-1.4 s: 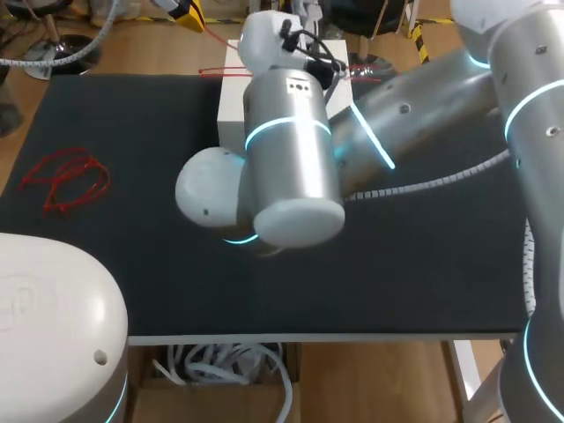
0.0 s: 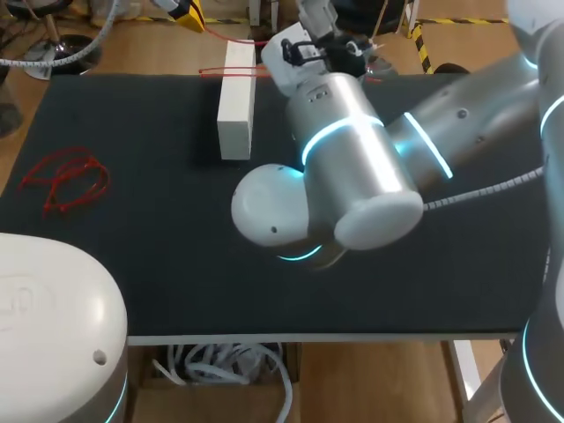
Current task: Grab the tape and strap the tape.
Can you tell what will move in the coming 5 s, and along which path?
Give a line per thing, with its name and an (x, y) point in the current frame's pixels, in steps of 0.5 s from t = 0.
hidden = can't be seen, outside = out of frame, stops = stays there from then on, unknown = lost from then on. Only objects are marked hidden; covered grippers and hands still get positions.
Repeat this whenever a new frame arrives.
red strap: (263, 38) (262, 38) (258, 35) (253, 30) (251, 26) (245, 30) (242, 31) (240, 32) (240, 32) stops

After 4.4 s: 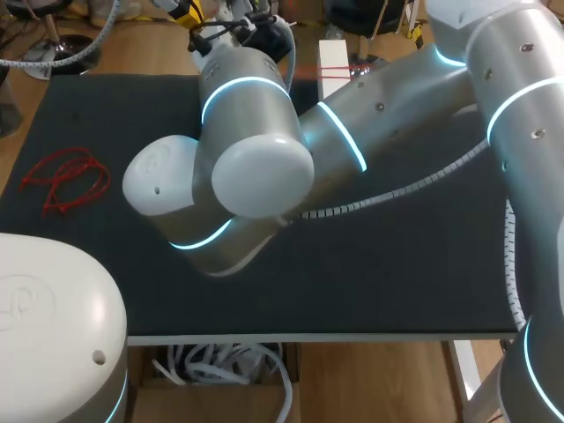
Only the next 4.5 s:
red strap: (241, 32) (243, 32) (248, 32) (251, 32) (251, 32) (252, 33) (252, 34) (250, 35) stops
robot's left gripper: (199, 20) (199, 20) (199, 20) (198, 20) (198, 20) (198, 20) (199, 20) (199, 20) (199, 20) (183, 29)
robot's right gripper: outside outside outside (227, 1) (223, 2) (225, 1) outside outside outside outside

